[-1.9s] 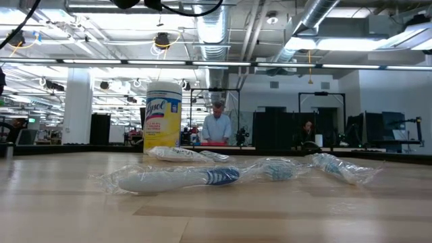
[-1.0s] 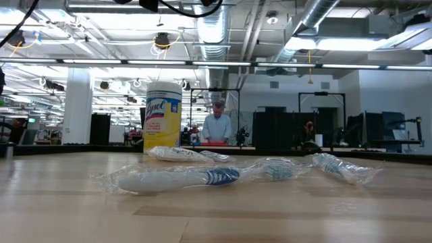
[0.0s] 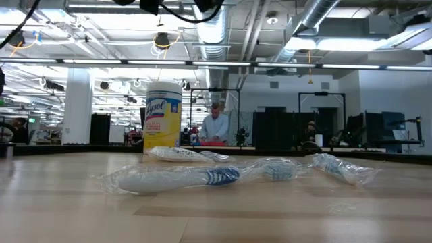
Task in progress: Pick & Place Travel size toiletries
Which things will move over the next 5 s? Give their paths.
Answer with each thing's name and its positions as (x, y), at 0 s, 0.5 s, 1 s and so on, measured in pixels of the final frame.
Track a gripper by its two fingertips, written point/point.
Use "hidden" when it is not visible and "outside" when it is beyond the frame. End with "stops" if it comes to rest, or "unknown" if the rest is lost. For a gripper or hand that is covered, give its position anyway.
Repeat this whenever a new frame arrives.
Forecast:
robot's left gripper: outside outside outside outside outside outside outside outside outside outside (221, 86)/(221, 86)
robot's right gripper: outside outside outside outside outside outside outside outside outside outside outside/(333, 7)

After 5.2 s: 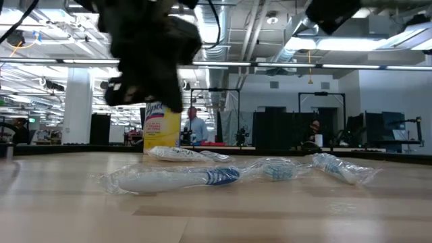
robot's left gripper: (181, 112)/(181, 112) (168, 136)/(168, 136) (173, 155)/(173, 155) (164, 171)/(164, 171) (148, 183)/(148, 183) (145, 185)/(145, 185) (170, 156)/(170, 156) (177, 161)/(177, 161) (170, 155)/(170, 155) (195, 177)/(195, 177) (214, 165)/(214, 165)
robot's right gripper: (311, 18)/(308, 21) (266, 98)/(265, 98) (244, 98)/(243, 98) (238, 117)/(234, 115) (238, 124)/(224, 117) (236, 146)/(220, 134) (232, 144)/(221, 135) (222, 136)/(223, 139) (214, 127)/(218, 136) (228, 137)/(231, 145) (232, 139)/(236, 147)

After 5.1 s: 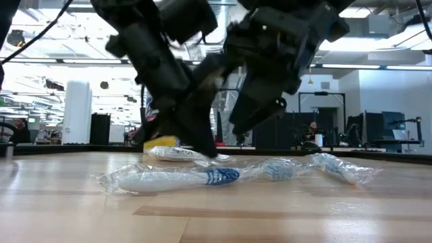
wrapped black comb: (174, 168) (174, 168) (174, 168) (174, 168) (174, 168) (174, 168) (174, 168) (174, 168) (174, 168) (171, 169) (159, 170)
robot's left gripper: (215, 157)/(215, 157) (215, 141)/(215, 141) (214, 144)/(214, 144) (217, 138)/(217, 138) (200, 150)/(200, 150) (198, 156)/(198, 156) (188, 165)/(188, 165) (199, 150)/(199, 150) (204, 161)/(204, 161) (189, 170)/(189, 170) (154, 177)/(154, 177)
robot's right gripper: (231, 127)/(235, 136) (251, 134)/(252, 141) (270, 146)/(270, 150) (280, 133)/(280, 133) (282, 60)/(282, 60) (269, 38)/(269, 38) (265, 34)/(265, 34) stops

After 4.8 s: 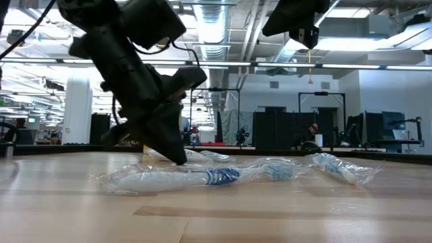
wrapped black comb: (165, 169) (150, 170) (150, 170) (151, 169) (153, 167) (155, 166) (159, 166) stops
robot's left gripper: (172, 177)/(172, 177) (137, 154)/(137, 154) (124, 140)/(124, 140) (118, 180)/(118, 180) (170, 178)/(170, 178) (192, 172)/(192, 172) (213, 142)/(213, 142) (199, 106)/(199, 106) (130, 124)/(130, 124) (119, 120)/(119, 120) (116, 111)/(116, 111)
robot's right gripper: (265, 34)/(265, 34) (265, 34)/(265, 34) (264, 34)/(264, 34) (264, 37)/(264, 37) (264, 38)/(264, 38) (264, 38)/(264, 38) (264, 37)/(264, 37) (270, 30)/(270, 30) (211, 17)/(211, 17) (213, 23)/(213, 23) (228, 26)/(228, 26)

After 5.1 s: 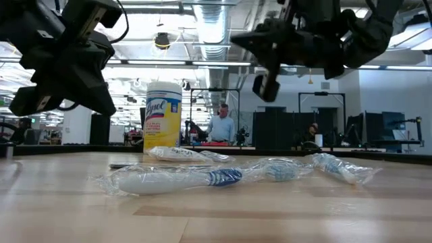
robot's left gripper: (115, 115)/(115, 115) (128, 124)/(128, 124) (127, 128)/(127, 128) (126, 154)/(126, 154) (123, 154)/(123, 154) (118, 161)/(118, 161) (118, 160)/(118, 160) (121, 169)/(121, 169) (141, 149)/(141, 149) (138, 165)/(138, 165) (141, 159)/(141, 159)
robot's right gripper: (229, 41)/(229, 41) (224, 42)/(219, 58) (215, 73)/(209, 84) (198, 110)/(193, 118) (199, 118)/(193, 127) (199, 119)/(194, 127) (200, 119)/(194, 128) (199, 118)/(194, 128) (204, 125)/(199, 134) stops

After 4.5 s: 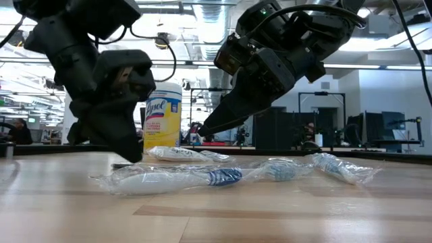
robot's left gripper: (139, 163)/(139, 163) (141, 159)/(141, 159) (134, 169)/(134, 169) (150, 150)/(150, 150) (139, 159)/(139, 159) (135, 161)/(135, 161) (131, 164)/(131, 164) (123, 182)/(123, 182) (140, 158)/(140, 158) (137, 170)/(137, 170) (134, 182)/(134, 182)
robot's right gripper: (204, 125)/(199, 134) (204, 126)/(199, 135) (204, 157)/(203, 165) (202, 153)/(201, 163) (200, 155)/(201, 162) (199, 155)/(201, 162) (199, 154)/(201, 163) (199, 154)/(201, 162) (198, 150)/(200, 162) stops

